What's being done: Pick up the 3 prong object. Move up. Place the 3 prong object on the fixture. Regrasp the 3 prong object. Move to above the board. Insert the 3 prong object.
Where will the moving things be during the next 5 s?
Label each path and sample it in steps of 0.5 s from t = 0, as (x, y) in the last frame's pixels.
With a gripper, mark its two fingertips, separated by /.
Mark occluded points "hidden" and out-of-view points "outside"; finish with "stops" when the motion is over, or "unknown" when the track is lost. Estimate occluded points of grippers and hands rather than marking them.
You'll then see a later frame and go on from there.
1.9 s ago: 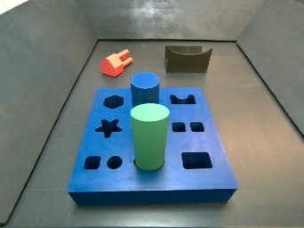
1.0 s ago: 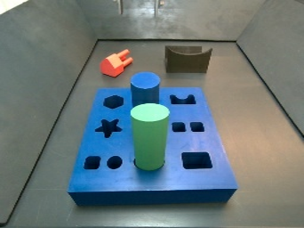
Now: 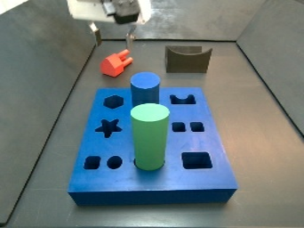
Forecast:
red three-prong object: (115, 63) (115, 63) (114, 63) (113, 63) (112, 63) (112, 60) (110, 50) (109, 41) (108, 30) (106, 14) (103, 2)
gripper: (129, 49)/(102, 46) (124, 63)/(99, 58) (121, 72)/(98, 67) (115, 75)/(104, 72) (114, 74)/(104, 72) (115, 74)/(104, 72) (113, 62)/(102, 60) (112, 54)/(102, 51) (111, 42)/(100, 39) (109, 28)/(98, 26) (107, 14)/(95, 12)

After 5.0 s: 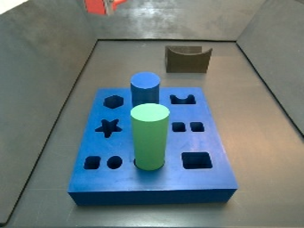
red three-prong object: (103, 2) (108, 6) (118, 10) (133, 10) (148, 7) (162, 3) (176, 2) (187, 6) (188, 24) (188, 37) (188, 45)
gripper: (107, 14)/(95, 12) (115, 17)/(101, 16) (127, 23)/(113, 22) (140, 26)/(126, 25) (157, 17)/(142, 17) (172, 9)/(157, 9) (186, 6)/(171, 7) (199, 6)/(184, 6) (198, 27)/(184, 27) (197, 47)/(184, 46) (197, 48)/(184, 48)

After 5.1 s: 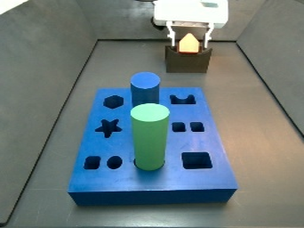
gripper: (203, 49)/(178, 48) (210, 32)/(179, 32) (214, 10)/(181, 9) (219, 2)/outside (217, 2)/outside (216, 2)/outside outside outside outside (207, 6)/(175, 4) (202, 29)/(173, 29)

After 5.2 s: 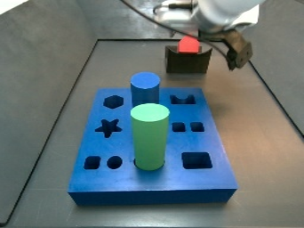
red three-prong object: (188, 47) (187, 47) (187, 47) (195, 27) hidden hidden hidden hidden hidden hidden hidden
gripper: (201, 37)/(173, 37) (200, 51)/(173, 51) (195, 51)/(179, 51) (201, 32)/(189, 31) (209, 6)/(196, 4) outside outside outside outside outside outside

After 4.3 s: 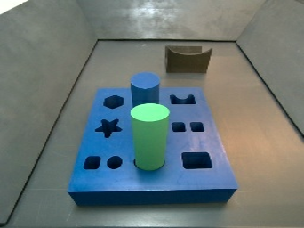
red three-prong object: hidden hidden hidden (147, 3) (145, 18) (143, 40) (139, 53) (139, 58) (140, 63) (143, 66) (146, 70)
gripper: outside outside outside outside (161, 14)/(135, 11) (157, 44)/(134, 41) (152, 56)/(131, 50) (151, 62)/(133, 55) (148, 69)/(135, 60) (148, 71)/(139, 61) (152, 77)/(143, 68)

